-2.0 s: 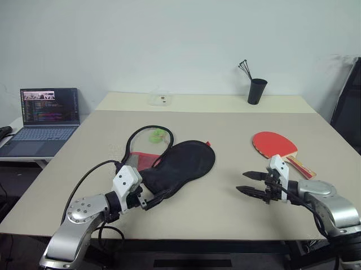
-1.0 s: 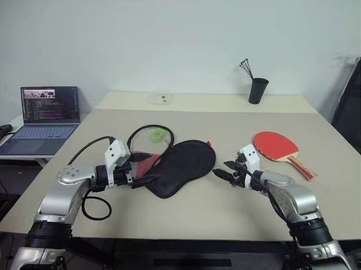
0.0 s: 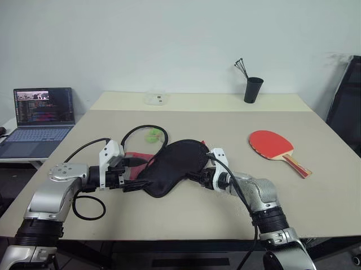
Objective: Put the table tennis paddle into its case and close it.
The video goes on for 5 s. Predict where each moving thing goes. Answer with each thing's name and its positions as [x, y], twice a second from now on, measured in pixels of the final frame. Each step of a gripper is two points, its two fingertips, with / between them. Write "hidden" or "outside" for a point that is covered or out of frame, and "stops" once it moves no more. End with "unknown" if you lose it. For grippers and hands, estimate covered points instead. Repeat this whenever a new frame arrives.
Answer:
red and black paddle case: [161, 160] [159, 159] [169, 159] [190, 162] [195, 161] [196, 160] [196, 161] stops
green plush zipper charm: [153, 136] [152, 136] [155, 137] [169, 142] [171, 143] stops
left gripper: [153, 182]/[148, 161] [154, 181]/[148, 161] [165, 183]/[159, 162] [189, 183]/[183, 160] [196, 182]/[191, 159] [197, 182]/[192, 159] [198, 180]/[192, 157] [195, 177]/[189, 154] [191, 175]/[184, 154] stops
right gripper: [186, 175]/[197, 170] [183, 171]/[188, 168] [197, 167]/[200, 163] [224, 168]/[227, 163] [230, 161]/[233, 157] [232, 156]/[235, 153] [234, 155]/[239, 152] [233, 164]/[246, 159] [220, 173]/[234, 166] [217, 174]/[229, 167] [223, 174]/[227, 169]

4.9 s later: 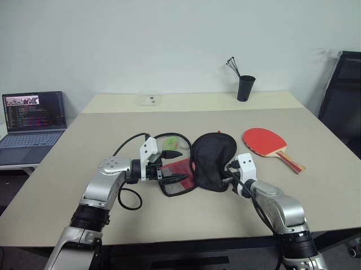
red table tennis paddle: [270, 146] [270, 146] [270, 146] [270, 146] [270, 146] [267, 146] [262, 147] [265, 141] [270, 132] [258, 125] [231, 139]
red and black paddle case: [192, 163] [199, 161] stops
left gripper: [189, 175]/[183, 155] [190, 175]/[183, 155] [192, 176]/[186, 155] [198, 175]/[192, 153] [200, 174]/[193, 152] [199, 175]/[193, 152] [199, 175]/[193, 152] [197, 176]/[191, 153] [194, 177]/[187, 155] [191, 177]/[185, 155] [192, 177]/[185, 156]
right gripper: [219, 175]/[224, 170] [235, 167]/[238, 163] [235, 156]/[248, 149] [263, 149]/[280, 144] [272, 159]/[289, 153] [269, 163]/[285, 158] [261, 162]/[273, 158] [265, 155]/[273, 152] [272, 147]/[279, 145] [261, 142]/[267, 140] [233, 157]/[239, 154]

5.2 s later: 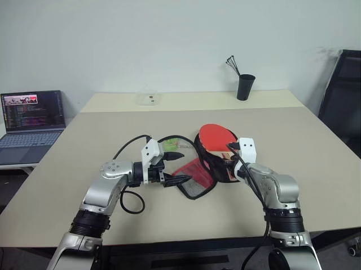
red table tennis paddle: [221, 145] [219, 147] [219, 149] [220, 150] [222, 150] [224, 150] [222, 151] [219, 150] [220, 151] [217, 150] [210, 156]
red and black paddle case: [200, 161] [200, 161] [200, 161] [201, 161] [203, 160] [208, 159] [222, 155] [220, 154] [221, 155] [217, 155] [211, 160]
left gripper: [192, 177]/[184, 156] [191, 167]/[182, 147] [181, 171]/[171, 152] [168, 174]/[158, 160] [170, 167]/[164, 160] [180, 158]/[178, 156] [222, 139]/[219, 137] [200, 141]/[199, 139] [184, 135]/[183, 134] [180, 139]/[178, 137] [175, 154]/[173, 152]
right gripper: [222, 163]/[228, 160] [221, 165]/[228, 161] [215, 164]/[227, 156] [209, 162]/[225, 147] [210, 163]/[225, 146] [216, 162]/[230, 144] [244, 156]/[258, 140] [241, 155]/[257, 148] [232, 159]/[248, 155] [227, 161]/[239, 158] [220, 167]/[226, 165]

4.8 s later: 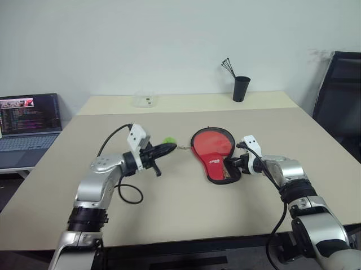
red table tennis paddle: [215, 151] [204, 164] [193, 177] [190, 184] [191, 186] [193, 186] [192, 186] [195, 186] stops
red and black paddle case: [215, 155] [204, 169] [193, 183] [190, 191] [191, 193] [193, 194] [193, 194] [196, 194] stops
green plush zipper charm: [169, 144] [166, 149] [163, 153] [162, 157] [162, 158] [165, 158] [164, 159] [169, 157] stops
left gripper: [177, 146]/[175, 144] [172, 165]/[170, 163] [166, 185]/[165, 182] [165, 192]/[163, 189] [166, 191]/[164, 188] [167, 191]/[166, 188] [164, 175]/[162, 173] [165, 159]/[152, 151] [167, 156]/[155, 149] [169, 156]/[162, 152] [171, 156]/[168, 155]
right gripper: [225, 161]/[231, 159] [213, 176]/[219, 174] [202, 191]/[206, 190] [199, 201]/[203, 199] [199, 204]/[203, 202] [198, 207]/[204, 201] [198, 190]/[211, 177] [180, 187]/[194, 170] [175, 186]/[190, 170] stops

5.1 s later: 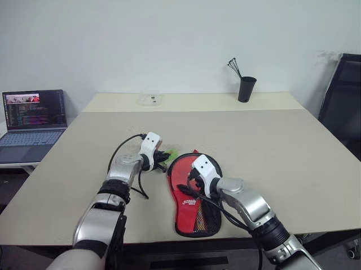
green plush zipper charm: [169, 156] [181, 150] [196, 149] [208, 151] [219, 152] [219, 152] [219, 152] [219, 152] [219, 152] [218, 152] [225, 151]
left gripper: [171, 155]/[168, 153] [185, 149]/[182, 146] [202, 150]/[197, 145] [217, 152]/[208, 144] [232, 155]/[219, 143] [221, 138]/[206, 129] [198, 153]/[188, 141] [199, 175]/[190, 161] [200, 179]/[192, 165] [201, 179]/[193, 164] [206, 183]/[199, 168]
right gripper: [177, 186]/[191, 172] [176, 189]/[190, 176] [174, 191]/[189, 178] [174, 192]/[189, 179] [174, 193]/[189, 180] [177, 195]/[191, 182] [210, 180]/[224, 165] [212, 147]/[227, 138] [218, 153]/[230, 145] [215, 154]/[223, 148] [227, 153]/[230, 150]

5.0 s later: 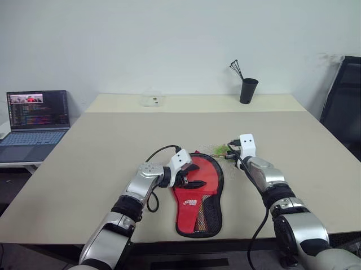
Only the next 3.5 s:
red table tennis paddle: [197, 186] [203, 187] [206, 188] [206, 188] [206, 188] [204, 187] [200, 187] [200, 187]
red and black paddle case: [198, 194] [204, 195] [206, 196] [206, 196] [206, 196] [204, 196] stops
green plush zipper charm: [225, 151] [248, 170] [253, 204] [249, 235] [241, 256] [232, 258] [223, 253] [223, 250]
left gripper: [206, 183]/[199, 168] [213, 184]/[206, 169] [220, 185]/[213, 170] [222, 185]/[216, 170] [221, 185]/[215, 170] [217, 184]/[211, 169] [196, 180]/[188, 165] [173, 175]/[162, 161]
right gripper: [227, 153]/[230, 150] [251, 173]/[254, 170] [254, 208]/[258, 204] [249, 241]/[255, 235] [242, 264]/[247, 256] [240, 232]/[246, 224] [239, 171]/[247, 162] [238, 162]/[245, 153]

